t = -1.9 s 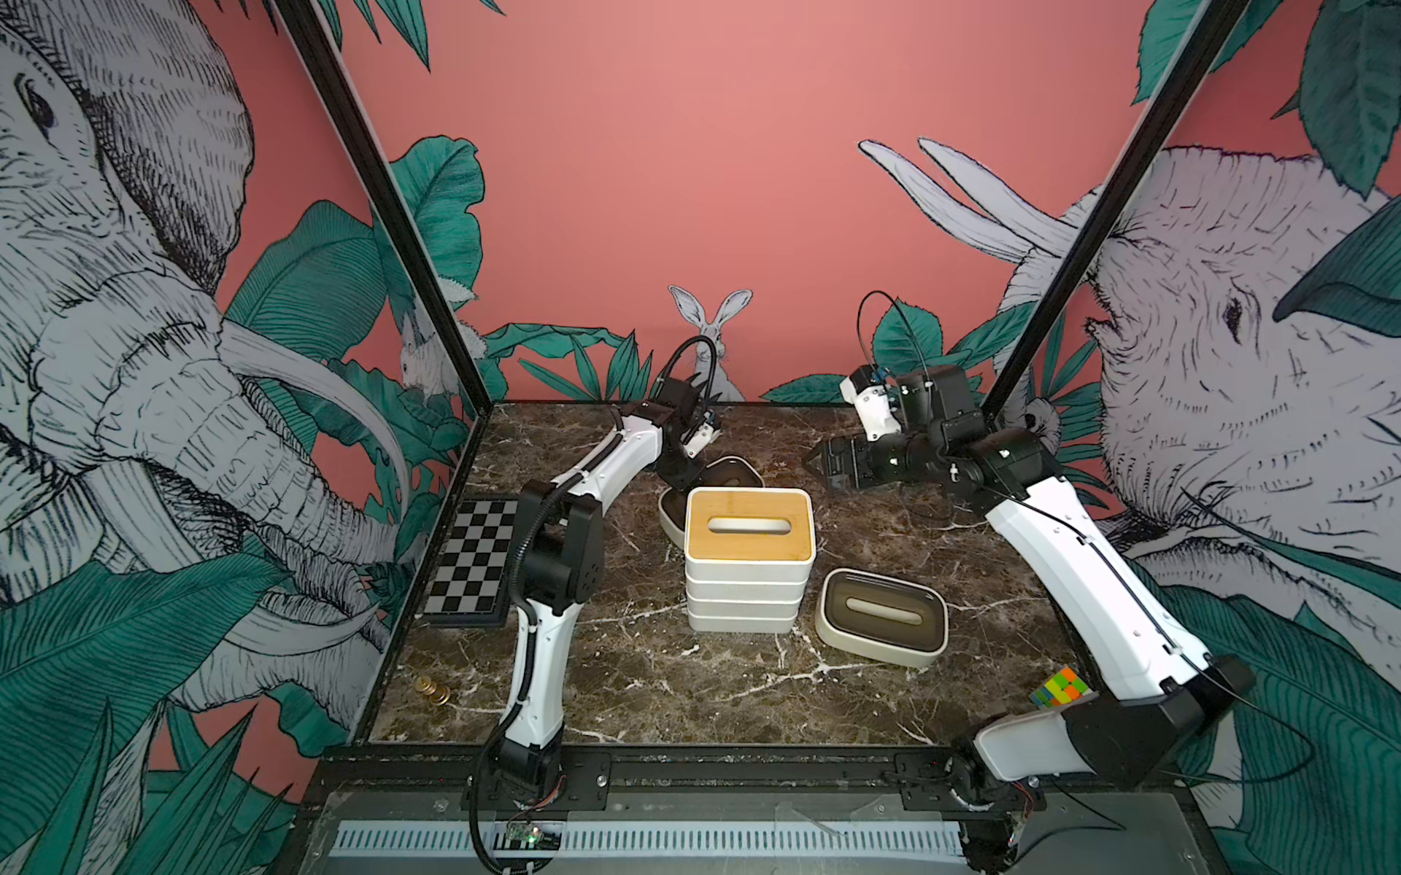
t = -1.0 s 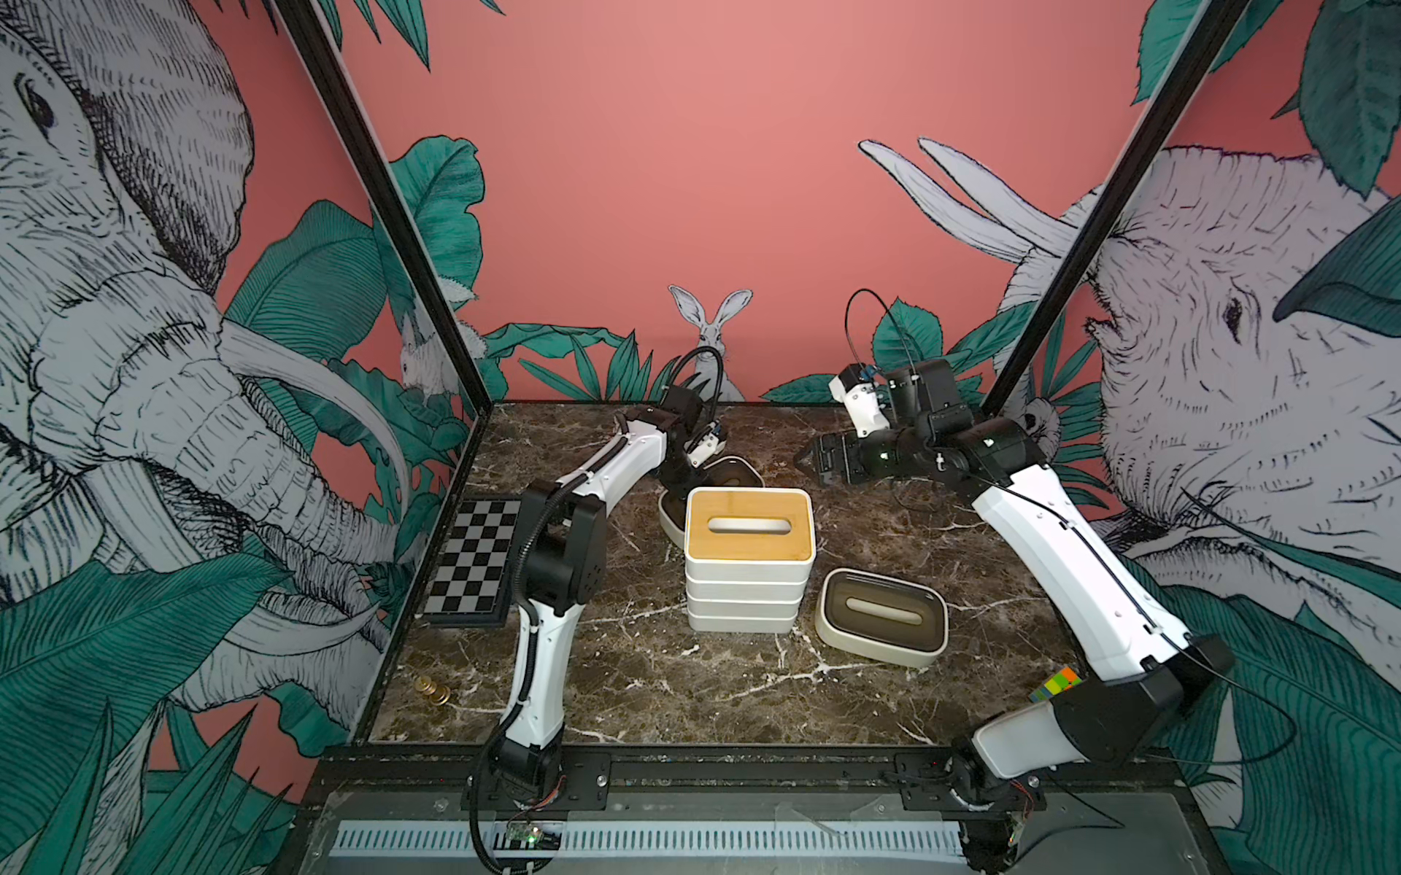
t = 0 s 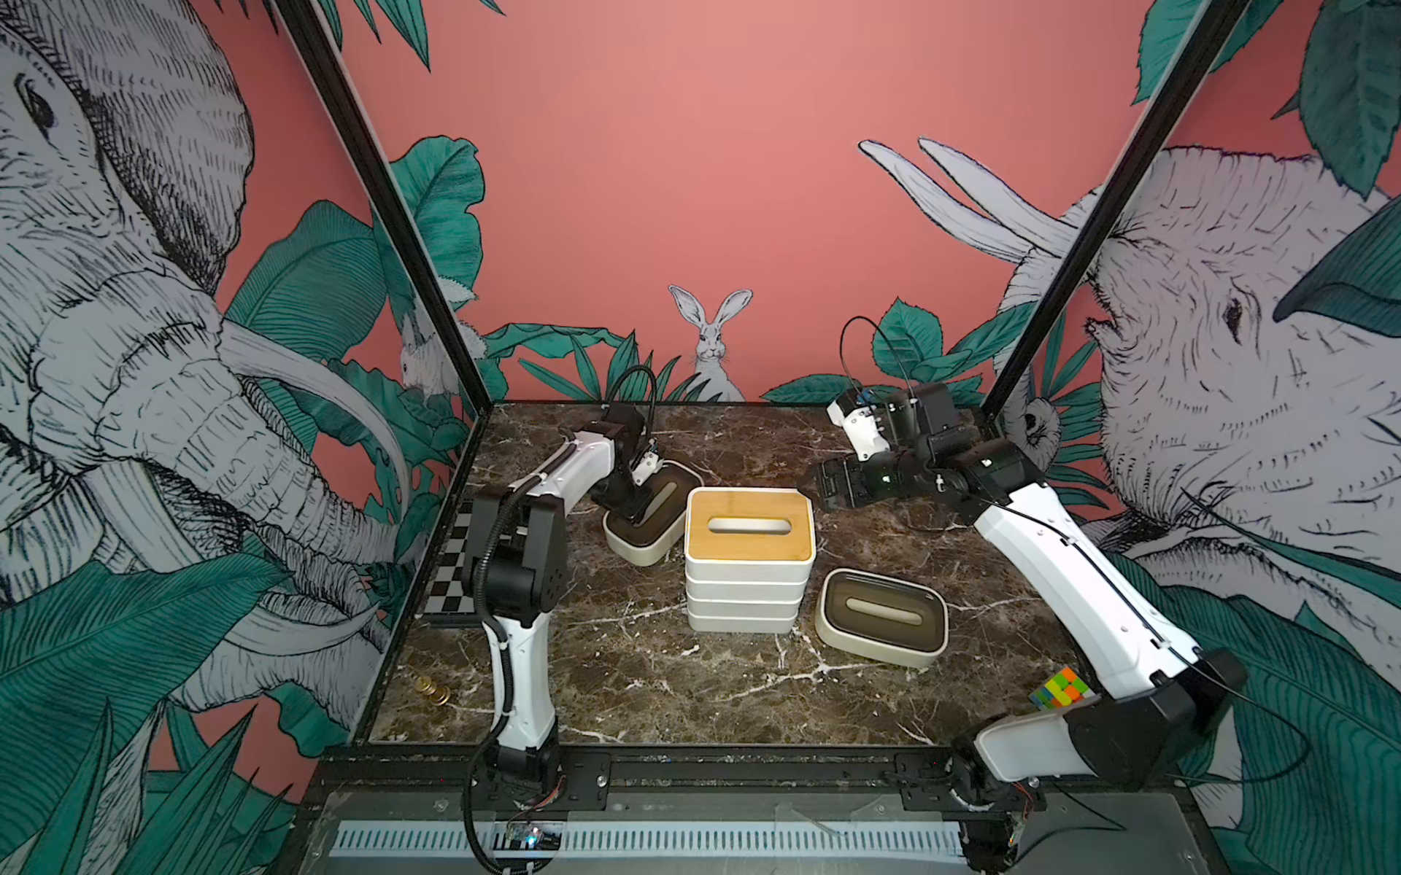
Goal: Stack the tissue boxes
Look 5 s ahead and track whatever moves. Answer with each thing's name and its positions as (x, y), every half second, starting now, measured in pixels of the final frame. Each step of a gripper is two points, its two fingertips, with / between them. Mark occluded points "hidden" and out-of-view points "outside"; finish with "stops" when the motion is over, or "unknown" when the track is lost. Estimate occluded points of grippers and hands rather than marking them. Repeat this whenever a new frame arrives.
cream tissue box with dark lid: (655, 514) (640, 533) (635, 540) (633, 540) (626, 542) (616, 484) (637, 453) (701, 469) (744, 481) (751, 493) (756, 499)
robot's left gripper: (619, 508)/(639, 521) (598, 540)/(626, 553) (612, 516)/(637, 527) (610, 521)/(632, 532) (603, 521)/(624, 534) (592, 446)/(614, 463) (631, 411)/(650, 439) (696, 413)/(710, 444) (739, 435)/(746, 469) (752, 448)/(755, 483) (758, 452)/(761, 486)
robot's right gripper: (800, 485)/(843, 472) (804, 487)/(845, 474) (811, 488)/(852, 476) (812, 487)/(852, 474) (809, 488)/(848, 474) (812, 488)/(850, 472) (819, 490)/(853, 476) (829, 498)/(863, 484) (847, 501)/(880, 493) (854, 499)/(880, 488) (849, 495)/(857, 489)

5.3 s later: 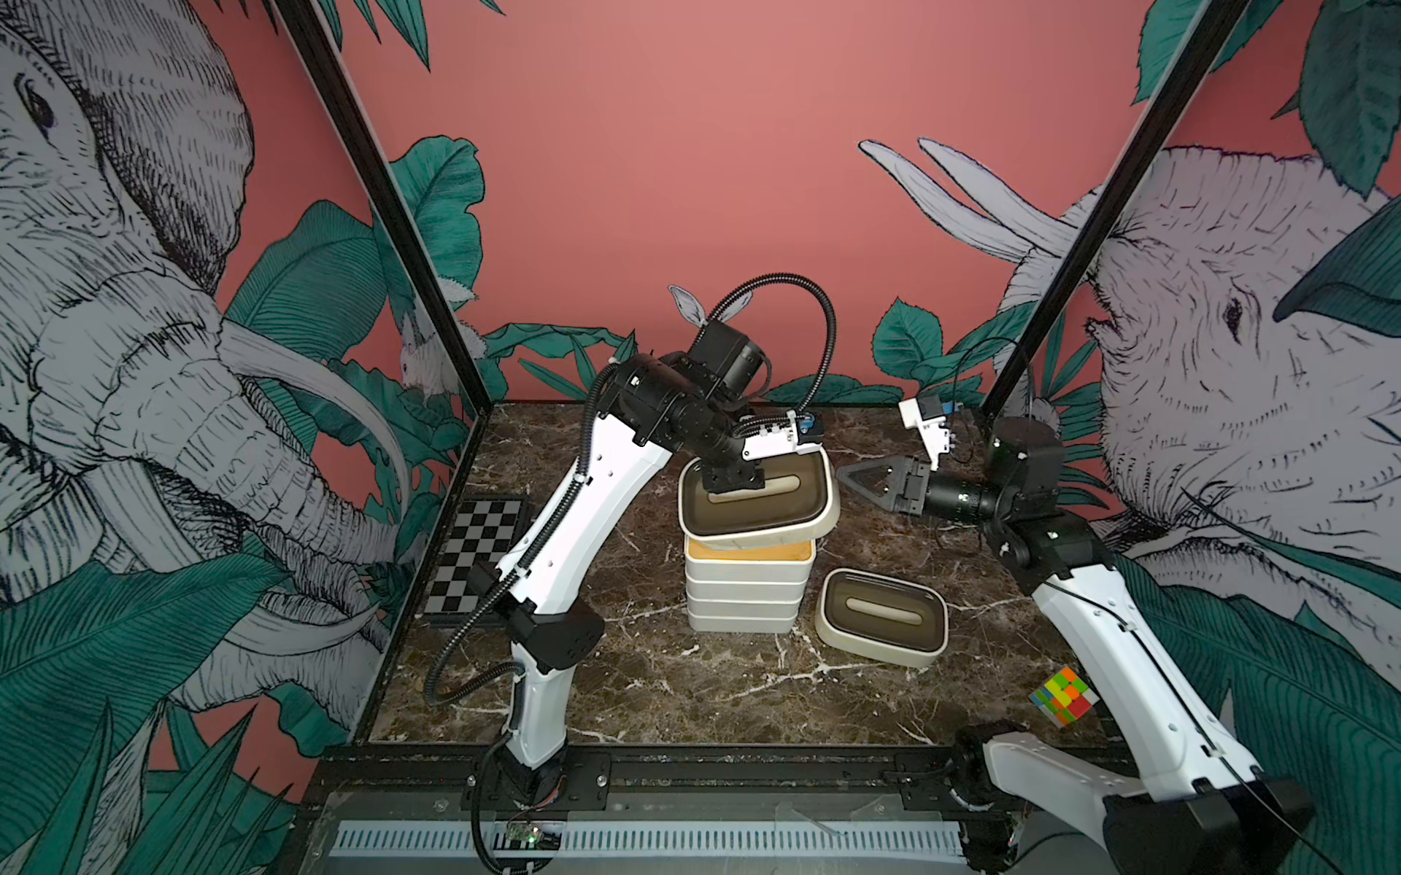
robot's left gripper: (759, 453)/(762, 486) (759, 452)/(762, 486) (758, 451)/(761, 485) (756, 451)/(759, 485) (755, 450)/(758, 484) (757, 429)/(764, 496) (735, 400)/(752, 470) (588, 448)/(640, 462) (662, 492)/(673, 490) (659, 500)/(676, 498) (665, 499)/(683, 497)
robot's right gripper: (843, 486)/(850, 484) (829, 491)/(834, 490) (822, 491)/(828, 492) (817, 492)/(824, 496) (817, 490)/(824, 494) (819, 493)/(824, 495) (820, 495)/(825, 496) (827, 488)/(841, 487) (824, 493)/(839, 492) (808, 498)/(821, 496) (804, 505)/(816, 504)

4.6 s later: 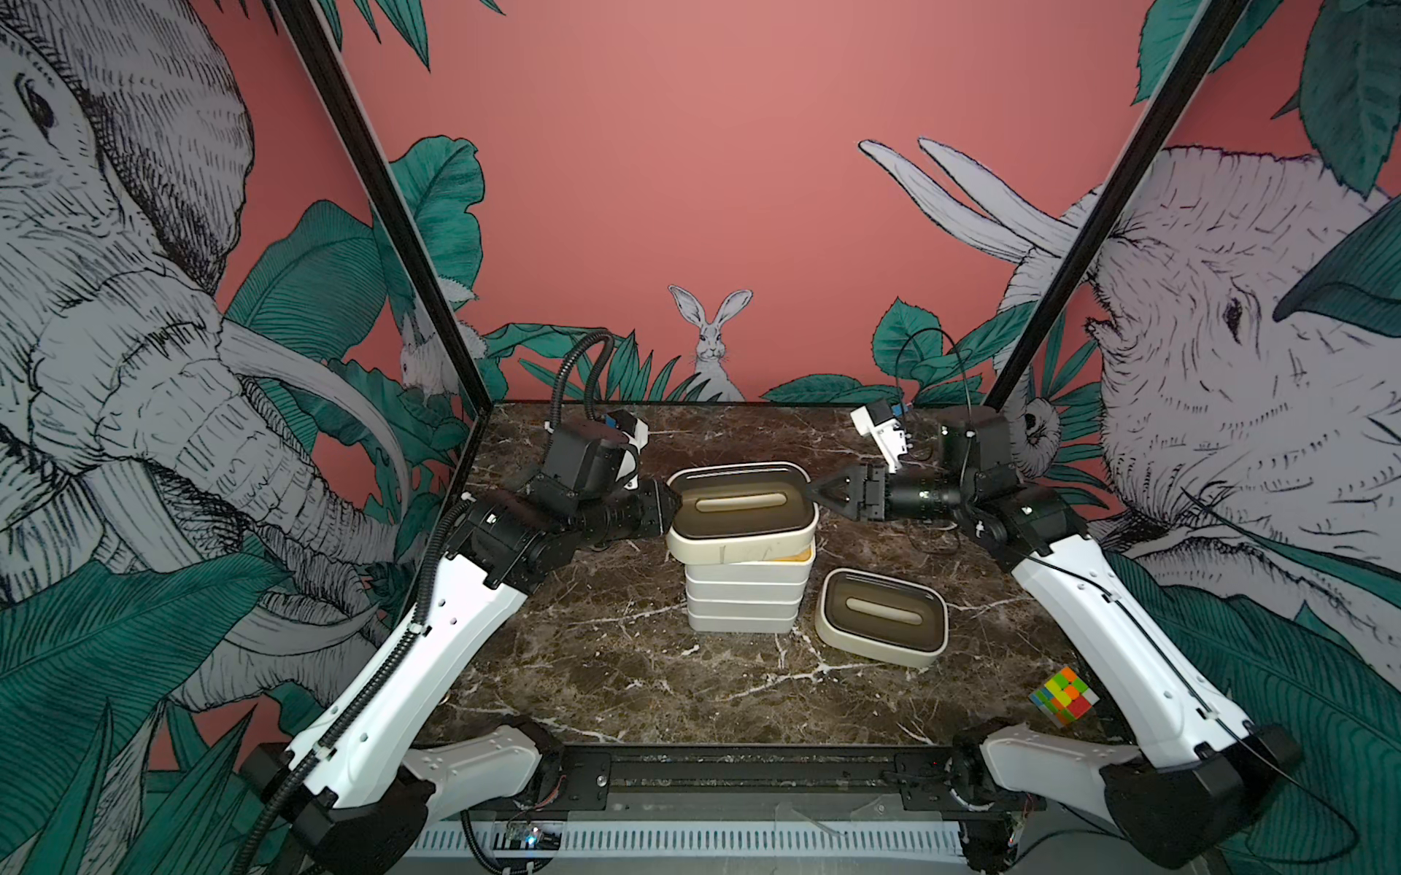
robot's left gripper: (662, 502)/(679, 500) (665, 498)/(684, 496) (669, 495)/(688, 493) (673, 494)/(691, 492) (675, 495)/(693, 493) (676, 495)/(696, 493) (677, 495)/(698, 493) (673, 493)/(697, 491) (639, 456)/(693, 465) (636, 477)/(689, 521) (624, 464)/(677, 519)
robot's right gripper: (808, 498)/(820, 497) (804, 506)/(816, 505) (807, 506)/(818, 505) (811, 510)/(822, 508) (812, 511)/(824, 509) (813, 513)/(827, 510) (814, 516)/(827, 512) (814, 519)/(830, 515) (865, 500)/(892, 504) (908, 552)/(956, 546) (893, 626)/(899, 578)

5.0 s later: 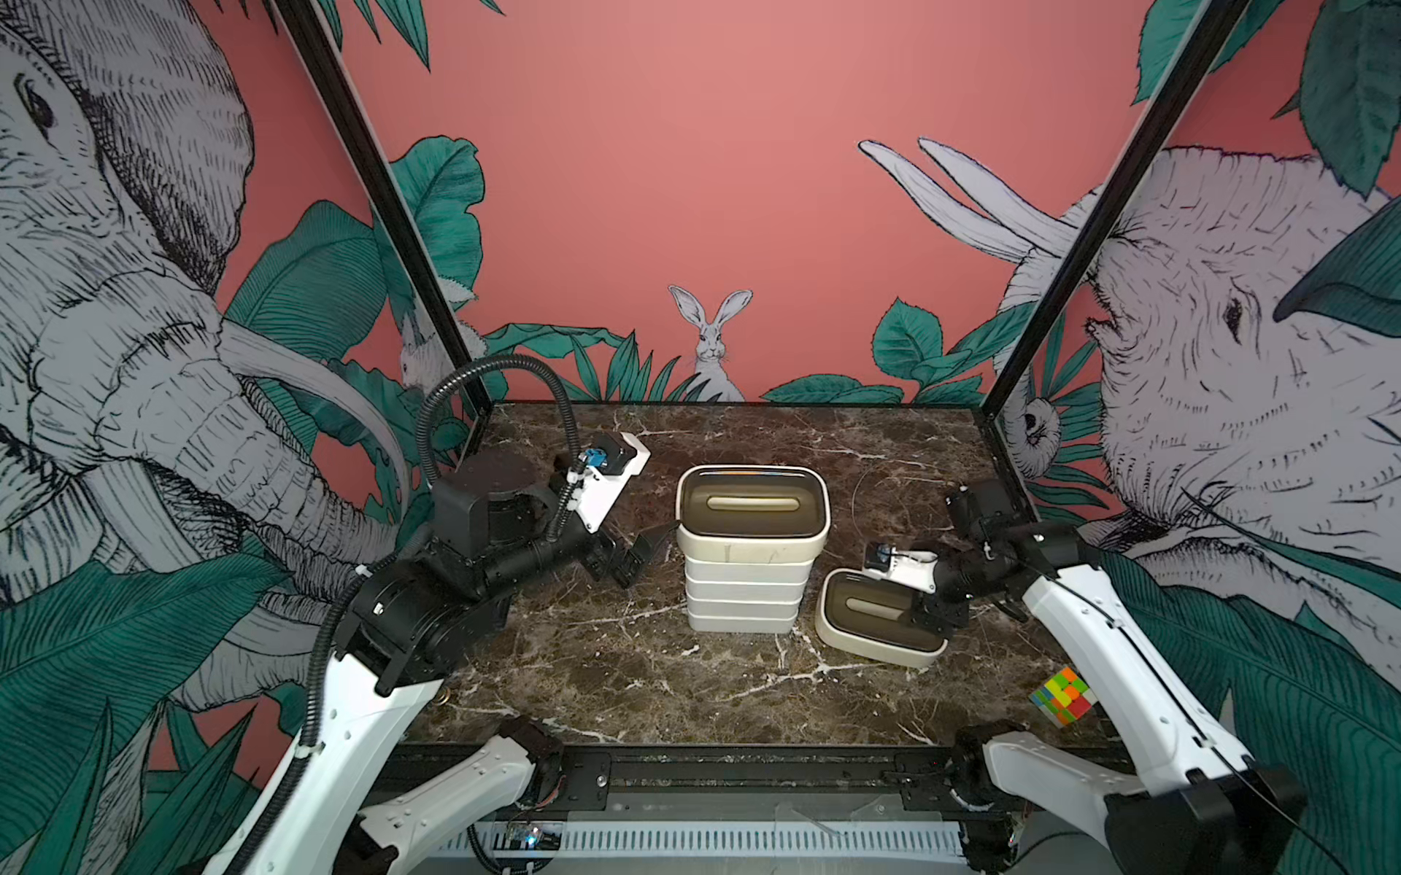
cream tissue box with dark lid: (882, 617) (882, 617) (881, 616) (880, 615) (880, 615) (882, 611) (901, 603) (913, 556) (923, 503) (927, 457) (880, 434)
robot's left gripper: (626, 466)/(678, 522) (622, 453)/(679, 500) (615, 449)/(674, 495) (612, 451)/(671, 497) (614, 450)/(673, 496) (620, 449)/(677, 495) (634, 407)/(691, 456) (595, 392)/(657, 415) (624, 409)/(679, 421) (631, 417)/(683, 421) (657, 429)/(701, 433)
robot's right gripper: (894, 618)/(901, 570) (890, 662)/(896, 619) (885, 641)/(890, 606) (886, 645)/(891, 609) (895, 644)/(903, 608) (892, 643)/(898, 611) (906, 635)/(912, 611) (924, 582)/(932, 559) (932, 553)/(941, 528) (940, 503)/(952, 475) (906, 490)/(911, 456)

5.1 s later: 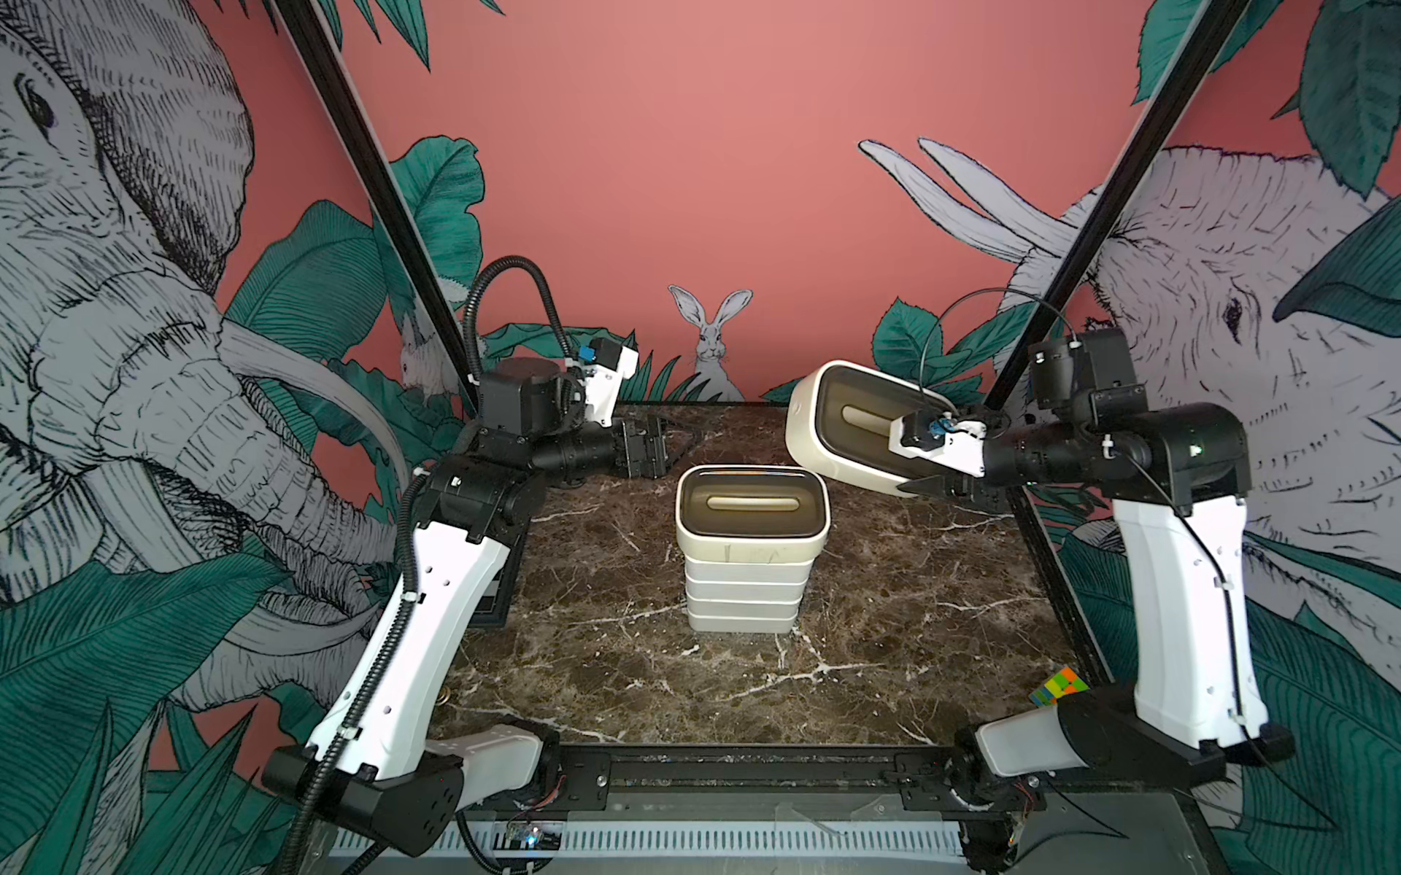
cream tissue box with dark lid: (871, 431) (808, 431) (775, 445) (769, 452) (765, 459) (761, 465) (760, 470) (757, 475) stops
robot's left gripper: (658, 430)/(701, 434) (654, 443)/(695, 448) (644, 450)/(686, 459) (649, 458)/(689, 463) (656, 462)/(690, 469) stops
robot's right gripper: (899, 490)/(904, 455) (841, 487)/(843, 452) (806, 501)/(807, 467) (797, 510)/(799, 475) (792, 518)/(792, 483) (789, 524)/(789, 489) stops

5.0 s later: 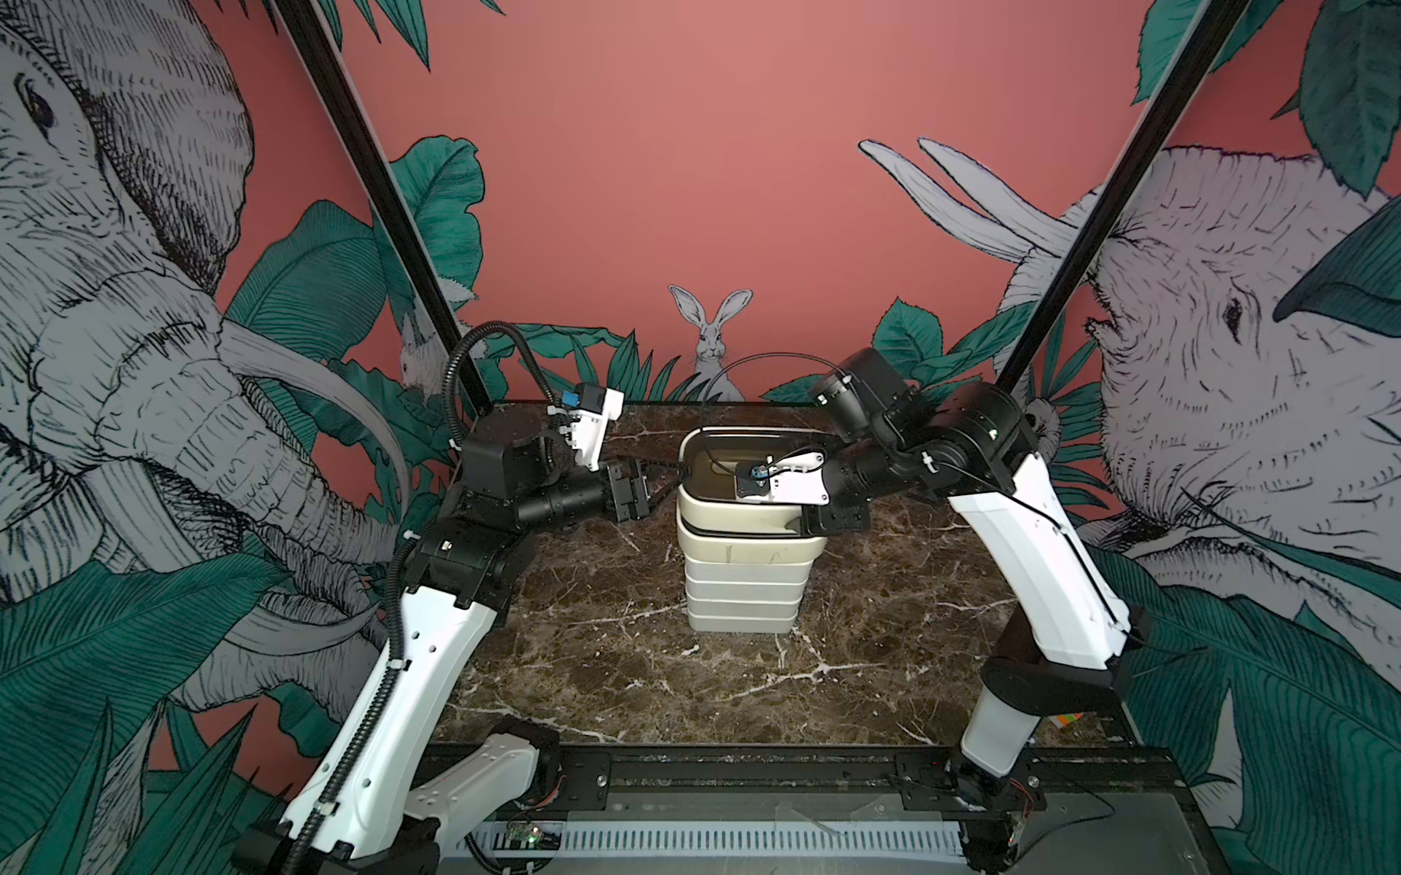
robot's right gripper: (784, 533)/(782, 486) (786, 532)/(784, 479) (838, 498)/(869, 437) (869, 427)/(902, 420) (841, 465)/(862, 464) (831, 474)/(851, 473) (826, 475)/(845, 474) (822, 476)/(839, 475) (820, 477)/(836, 476) (819, 477)/(837, 475) (836, 461)/(864, 457)

